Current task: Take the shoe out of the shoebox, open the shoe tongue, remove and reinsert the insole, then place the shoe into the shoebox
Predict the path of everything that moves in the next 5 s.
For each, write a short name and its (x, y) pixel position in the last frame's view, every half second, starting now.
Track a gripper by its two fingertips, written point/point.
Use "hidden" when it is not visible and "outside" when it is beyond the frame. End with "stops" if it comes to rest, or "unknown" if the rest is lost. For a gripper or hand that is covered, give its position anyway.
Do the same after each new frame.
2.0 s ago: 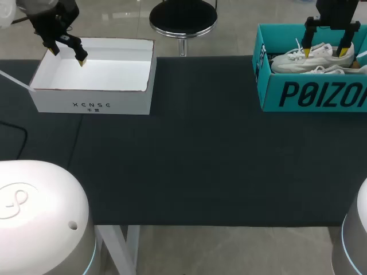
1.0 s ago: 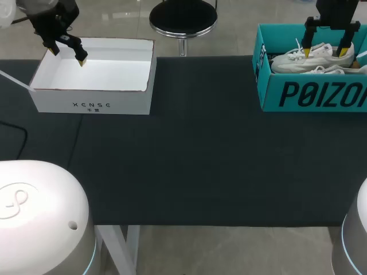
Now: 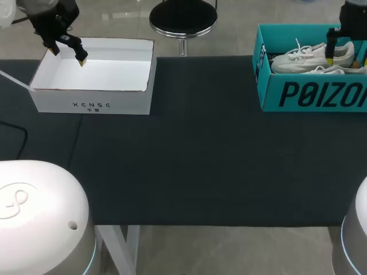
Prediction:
white sneaker: (325, 84) (325, 84) (325, 84) (325, 84) (325, 84) (323, 83) (321, 81) (324, 64) (328, 46) (333, 36) (297, 70)
robot's right gripper: (331, 66)/(360, 66) (346, 62)/outside (351, 65)/outside (353, 70)/outside (354, 76)/outside (362, 76)/outside (366, 69)/outside outside outside outside (347, 50)/(350, 51)

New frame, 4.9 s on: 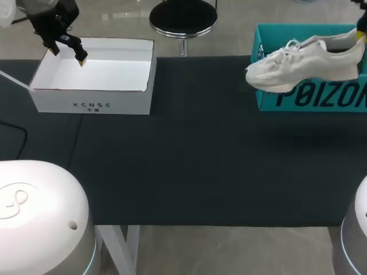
white sneaker: (308, 62) (255, 103) (240, 125) (231, 140) (229, 141) (228, 143) stops
robot's right gripper: (357, 40)/(360, 41) (304, 86)/(306, 87) (282, 116)/(284, 117) (274, 131)/(276, 132) (266, 131)/(273, 134) (266, 109)/(292, 120) (274, 121)/(301, 122) (280, 135)/(298, 125) (311, 146)/(316, 125) (318, 151)/(312, 125) (306, 142)/(301, 116)

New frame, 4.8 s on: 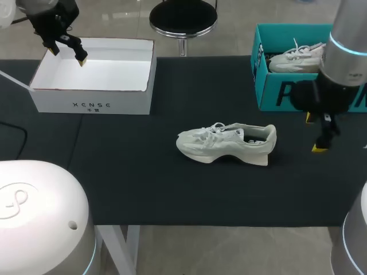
robot's right gripper: (316, 150)/(311, 124) (312, 136)/(307, 111) (337, 132)/(332, 106) (338, 143)/(333, 117) (333, 149)/(329, 125) (311, 149)/(309, 126) (302, 156)/(301, 133) (285, 157)/(284, 135) (277, 160)/(277, 139) (269, 160)/(268, 138) (263, 161)/(262, 139)

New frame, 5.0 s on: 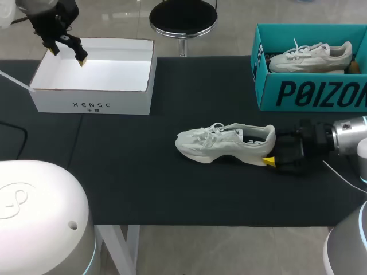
robot's left gripper: (59, 55)/(83, 64) (59, 55)/(83, 64) (70, 46)/(92, 58) (136, 68)/(161, 78) (169, 78)/(195, 89) (176, 90)/(204, 100) (205, 111)/(234, 118) (219, 121)/(248, 128) (220, 130)/(248, 137) (222, 130)/(249, 137) (228, 128)/(241, 131)

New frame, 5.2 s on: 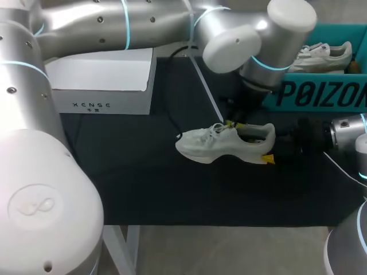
robot's left gripper: (231, 125)/(235, 126) (215, 120)/(215, 120) (204, 129)/(221, 130) (216, 124)/(217, 124) (192, 126)/(209, 127) (186, 128)/(201, 128) (196, 127)/(197, 126) (192, 124)/(199, 123) (191, 82)/(220, 86) (193, 89)/(218, 104) (199, 86)/(211, 107)

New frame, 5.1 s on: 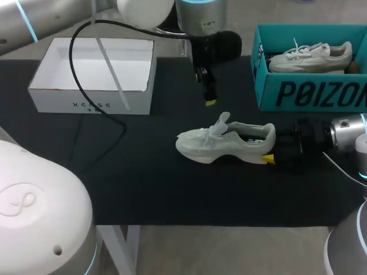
robot's left gripper: (202, 84)/(210, 104) (230, 99)/(229, 103) (241, 123)/(241, 123) (234, 129)/(234, 129) (233, 138)/(233, 138) (237, 128)/(237, 128) (243, 137)/(243, 137) (246, 141)/(246, 141) (246, 146)/(246, 146) (242, 145)/(241, 149) (243, 144)/(241, 151)

